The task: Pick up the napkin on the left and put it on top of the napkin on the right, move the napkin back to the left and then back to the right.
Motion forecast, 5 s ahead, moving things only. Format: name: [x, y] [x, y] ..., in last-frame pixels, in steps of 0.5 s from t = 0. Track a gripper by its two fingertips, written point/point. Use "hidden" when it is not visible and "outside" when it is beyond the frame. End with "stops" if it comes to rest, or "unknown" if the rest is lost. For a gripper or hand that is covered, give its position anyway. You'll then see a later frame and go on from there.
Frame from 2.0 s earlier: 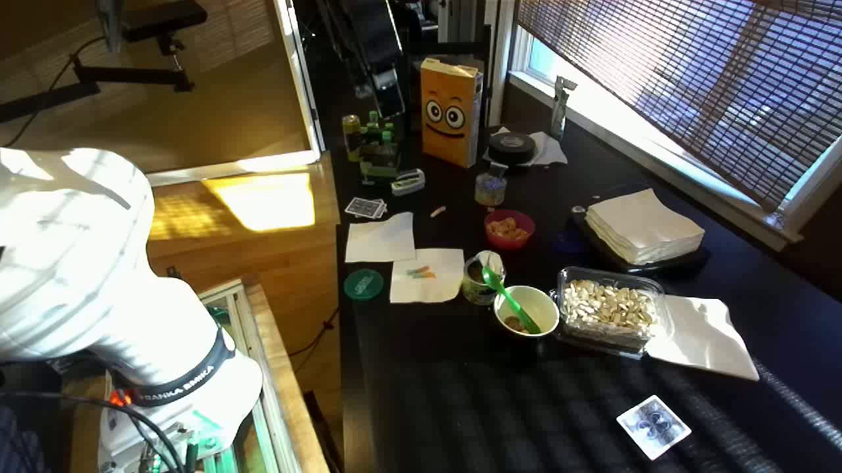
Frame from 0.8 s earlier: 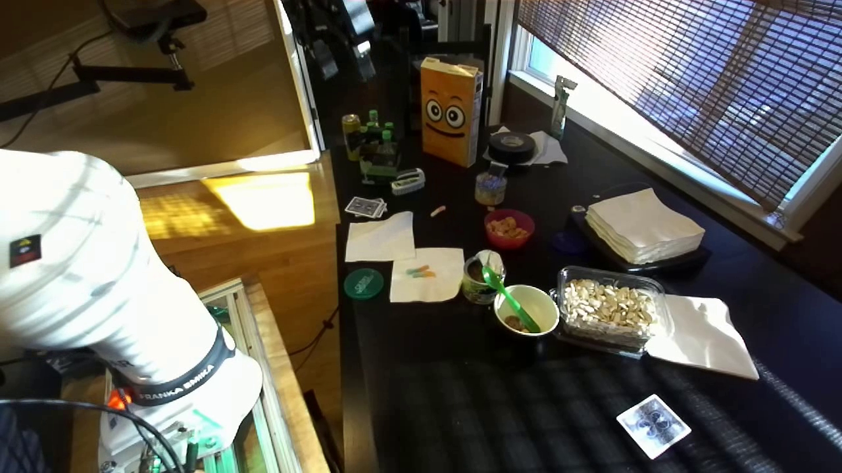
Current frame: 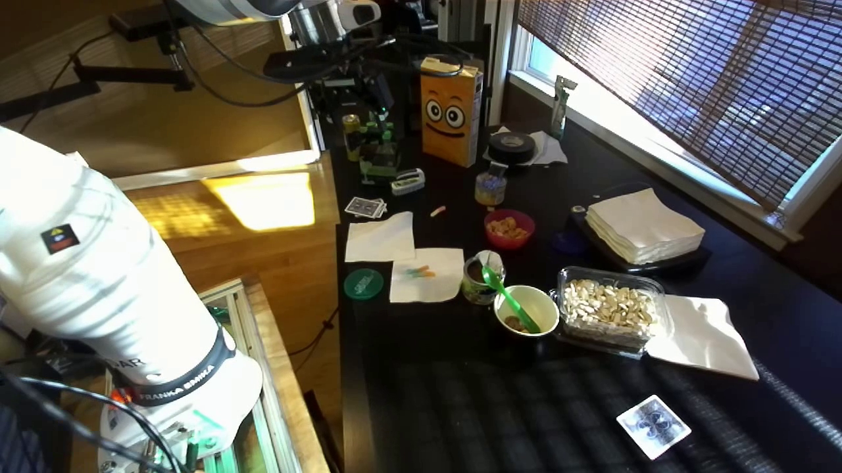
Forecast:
gripper: [384, 130]/[346, 132] [379, 129]/[341, 130] [354, 160]/[319, 161] [355, 164]/[319, 163] [358, 210]/[326, 203] [370, 226]/[340, 218] [384, 233]/[355, 226] [385, 236]/[356, 229] [383, 238]/[360, 232] [383, 236]/[369, 232] [398, 234]/[386, 230]

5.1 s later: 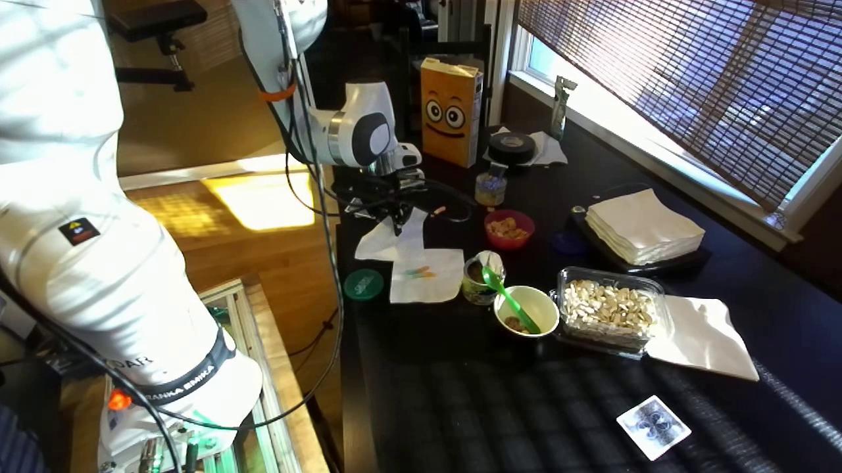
gripper: [400, 233]/[388, 230] [405, 226]/[394, 223] [401, 218]/[384, 214] [394, 213]/[364, 207] [399, 228]/[369, 220] [409, 240]/[380, 232] [409, 244]/[380, 237] [408, 243]/[382, 237] [403, 238]/[393, 236] [407, 232]/[406, 232] [411, 236]/[407, 235]

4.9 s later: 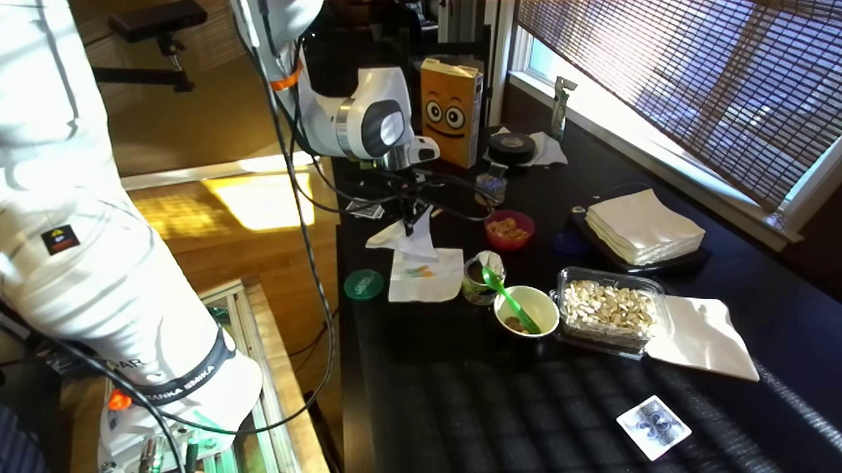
white paper napkin: [407, 235] [404, 254] [408, 279] [408, 278] [411, 277] [413, 276] [416, 274] [416, 273] [416, 271] [416, 265] [415, 256]
gripper: [411, 233]/[408, 232] [411, 249]/[407, 248] [415, 262]/[400, 255] [418, 262]/[399, 252] [431, 265]/[410, 255] [431, 272]/[414, 264] [429, 269]/[421, 265] [429, 267]/[422, 264] [431, 263]/[423, 259] [428, 256]/[428, 256] [430, 239]/[430, 239]

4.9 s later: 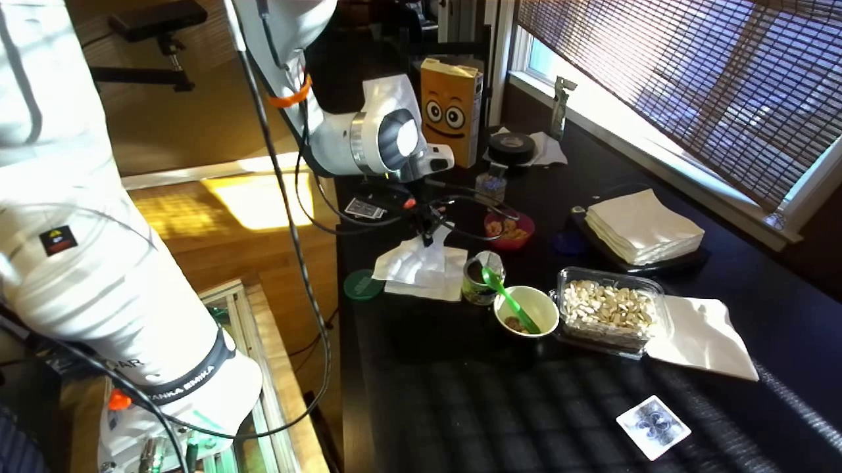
white paper napkin: [414, 259] [419, 237] [415, 251] [409, 263] [407, 268] [407, 268] [408, 268] [412, 263] [421, 260] stops
gripper: [430, 243]/[429, 243] [434, 218]/[434, 218] [431, 234]/[431, 234] [426, 244]/[422, 242] [427, 251]/[413, 240] [417, 260]/[400, 244] [412, 263]/[404, 256] [416, 252]/[416, 252] [429, 252]/[429, 252] [436, 259]/[435, 259] [435, 261]/[425, 253]

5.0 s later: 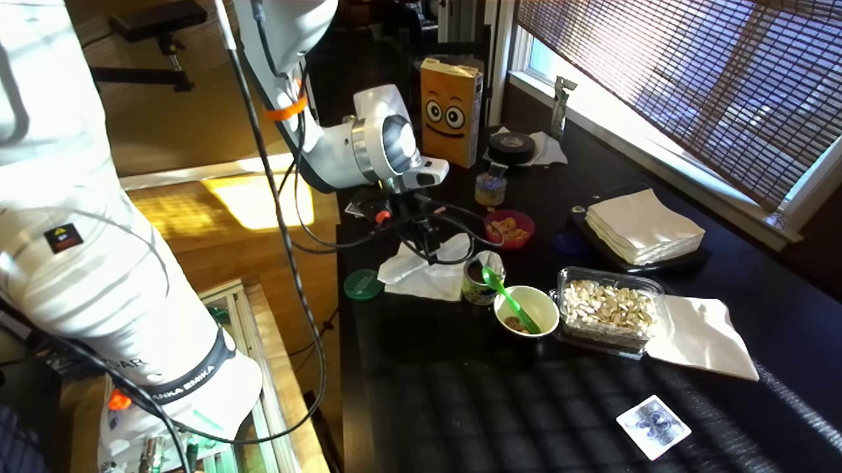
white paper napkin: [425, 264] [425, 264] [425, 264] [428, 265] [428, 264] [429, 263] [430, 258] [432, 245] [435, 232] [420, 208] [409, 191]
gripper: [435, 261]/[425, 253] [422, 274]/[404, 257] [422, 276]/[404, 260] [427, 276]/[408, 259] [433, 276]/[417, 261] [430, 272]/[423, 266] [429, 268]/[426, 266] [434, 256]/[433, 255] [440, 241]/[439, 240] [429, 216]/[428, 215] [411, 194]/[410, 194]

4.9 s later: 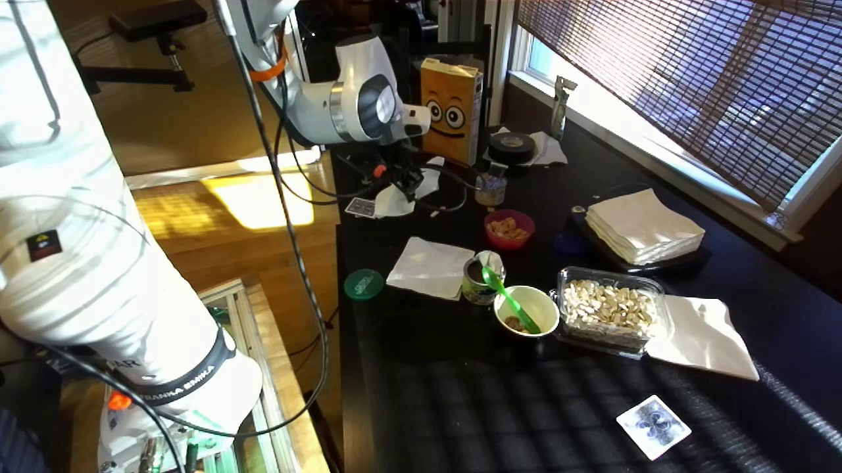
white paper napkin: [408, 193] [411, 185] [416, 187] [422, 208] [422, 208] [422, 208] [422, 208] [421, 209] [419, 209] [422, 197] [423, 183]
gripper: [413, 198]/[412, 198] [413, 188]/[413, 188] [422, 182]/[419, 181] [425, 181]/[425, 181] [426, 184]/[421, 182] [424, 196]/[404, 188] [425, 203]/[401, 193] [419, 208]/[409, 204] [416, 208]/[416, 208] [423, 196]/[422, 196] [427, 176]/[427, 176]

